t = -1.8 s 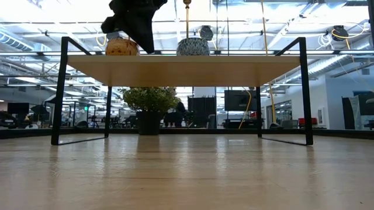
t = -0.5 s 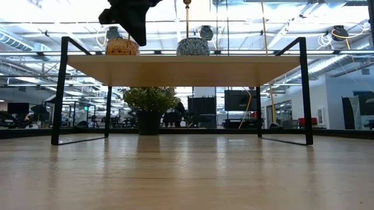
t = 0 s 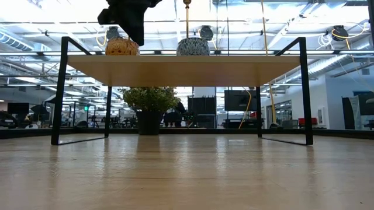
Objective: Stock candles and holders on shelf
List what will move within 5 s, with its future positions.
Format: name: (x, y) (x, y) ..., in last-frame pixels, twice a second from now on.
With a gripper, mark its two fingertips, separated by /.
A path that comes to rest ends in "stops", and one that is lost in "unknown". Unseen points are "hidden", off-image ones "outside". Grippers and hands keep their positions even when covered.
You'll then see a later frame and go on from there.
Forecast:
orange speckled candle jar: (122, 52) (122, 52) (122, 52) (119, 52) (112, 52) (111, 52) stops
robot's left gripper: (149, 46)/(149, 46) (155, 43)/(155, 43) (157, 48)/(157, 48) (152, 52)/(152, 52) (146, 53)/(146, 53) (146, 52)/(146, 52) (143, 52)/(143, 52) (160, 28)/(160, 28) outside outside outside

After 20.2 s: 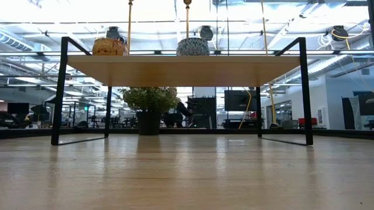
short gold candlestick holder: hidden hidden hidden hidden hidden hidden hidden (237, 15) (235, 33) (234, 40) (234, 43)
robot's right gripper: outside outside outside outside outside outside outside (229, 10)/(229, 11) (225, 24)/(225, 25) (227, 35)/(227, 35) (226, 42)/(226, 43)

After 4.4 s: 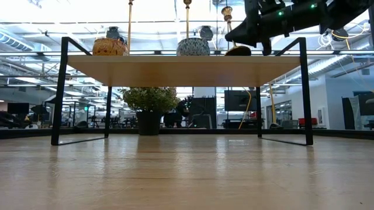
short gold candlestick holder: (234, 39) (234, 42) (234, 45) (234, 48) (232, 47) (231, 46) (231, 49) (232, 49) stops
robot's right gripper: (226, 34)/(227, 35) (226, 43)/(226, 43) (228, 43)/(228, 44) (229, 45)/(229, 45) (225, 52)/(226, 52) (226, 45)/(226, 46) (226, 48)/(227, 49) (227, 52)/(227, 52) (226, 52)/(228, 53) (225, 50)/(228, 51) (224, 46)/(226, 47)

